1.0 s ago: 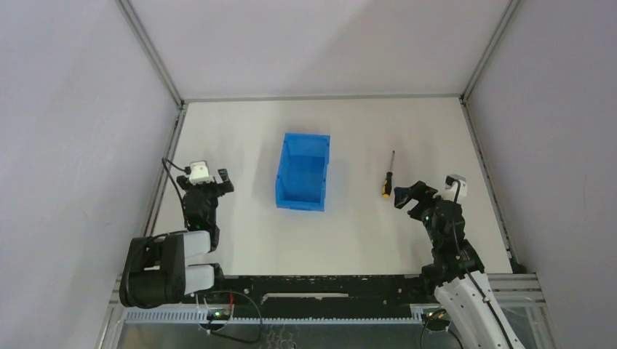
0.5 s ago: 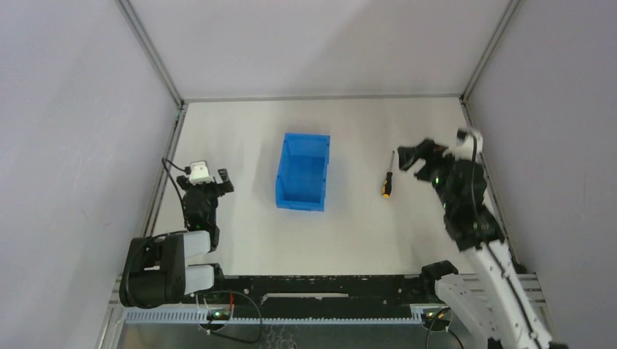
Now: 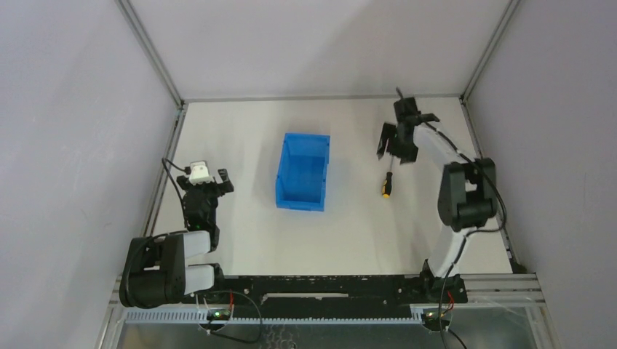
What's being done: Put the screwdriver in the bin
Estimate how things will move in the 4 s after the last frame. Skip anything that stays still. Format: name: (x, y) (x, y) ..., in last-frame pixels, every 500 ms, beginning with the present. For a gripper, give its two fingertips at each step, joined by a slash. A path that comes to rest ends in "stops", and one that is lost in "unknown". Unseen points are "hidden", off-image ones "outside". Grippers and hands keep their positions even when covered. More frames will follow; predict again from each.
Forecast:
black and yellow screwdriver: (389, 174) (377, 165) (363, 153) (328, 145) (306, 162) (298, 174) (296, 176) stops
right gripper: (379, 158)/(401, 163) (369, 164)/(385, 168) (358, 158)/(369, 160) (327, 154)/(333, 154) (304, 167)/(310, 166) (307, 176)/(315, 176) (330, 173)/(342, 174) (352, 169)/(370, 172) (368, 174)/(389, 178)

